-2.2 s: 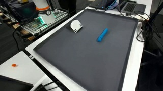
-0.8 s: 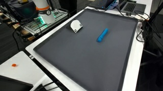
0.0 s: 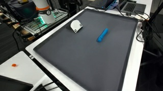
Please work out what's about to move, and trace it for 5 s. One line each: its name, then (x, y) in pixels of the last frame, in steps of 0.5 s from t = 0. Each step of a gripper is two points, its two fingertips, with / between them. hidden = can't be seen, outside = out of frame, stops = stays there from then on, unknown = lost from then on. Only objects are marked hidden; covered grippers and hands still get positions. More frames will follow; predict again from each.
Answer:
white dough scraper: (76, 26) (76, 26) (76, 26) (76, 26) (76, 26) (77, 26) (77, 26) (78, 25) (78, 23) (81, 18) (87, 11)
gripper: (69, 10)/(79, 11) (71, 16)/(80, 16) (72, 20)/(81, 21) (74, 22)/(82, 23) (75, 23)/(83, 24) (76, 24)/(83, 25) (79, 26)/(81, 26) (79, 26)/(79, 26) (79, 25)/(80, 25) (82, 17)/(82, 17) (86, 10)/(86, 10)

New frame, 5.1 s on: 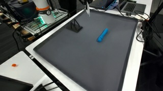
white dough scraper: (88, 10) (94, 9) (97, 10) (98, 10) (103, 13) (106, 20) (107, 24) (107, 26) stops
gripper: (87, 9)/(87, 9) (93, 9)/(94, 9) (95, 11)/(96, 11) (97, 10)/(97, 10) (101, 15)/(102, 15) (104, 21)/(105, 21) (106, 25)/(106, 24) (106, 27)/(106, 27) (106, 28)/(106, 28) stops

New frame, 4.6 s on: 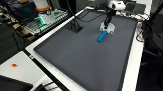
white dough scraper: (107, 28) (107, 26) (108, 25) (111, 23) (113, 23) (110, 26) (107, 27) (106, 29) (105, 30) stops
gripper: (106, 29)/(106, 29) (106, 29)/(106, 29) (106, 26)/(106, 26) (109, 24)/(109, 24) (111, 24)/(111, 24) (108, 27)/(108, 27) (105, 29)/(105, 28) (104, 30)/(104, 29) stops

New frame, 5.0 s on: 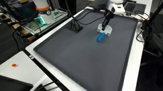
gripper: (103, 30)/(103, 30) (103, 29)/(103, 29) (105, 27)/(105, 27) (105, 28)/(105, 28) (103, 30)/(104, 30) (102, 32)/(102, 31) stops

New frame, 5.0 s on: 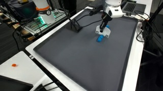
white dough scraper: (103, 32) (105, 30) (104, 30) (102, 32) (102, 34) (101, 34) (101, 35) (100, 34) (99, 31) (99, 28) (98, 24)
gripper: (101, 32)/(101, 32) (103, 30)/(103, 30) (102, 31)/(102, 31) (100, 33)/(100, 33) (100, 34)/(100, 34) (99, 35)/(99, 35) (99, 35)/(99, 35) (98, 35)/(98, 35) (96, 33)/(96, 33) (96, 31)/(96, 31) (96, 24)/(97, 24)

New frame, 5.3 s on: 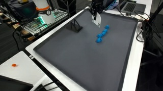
white dough scraper: (96, 20) (92, 18) (85, 20) (81, 21) (80, 23) (79, 24) (78, 25) stops
gripper: (95, 20)/(95, 20) (92, 18)/(92, 18) (85, 20)/(86, 20) (82, 21)/(83, 21) (80, 22)/(81, 22) (80, 23)/(81, 23) (79, 24)/(80, 24) stops

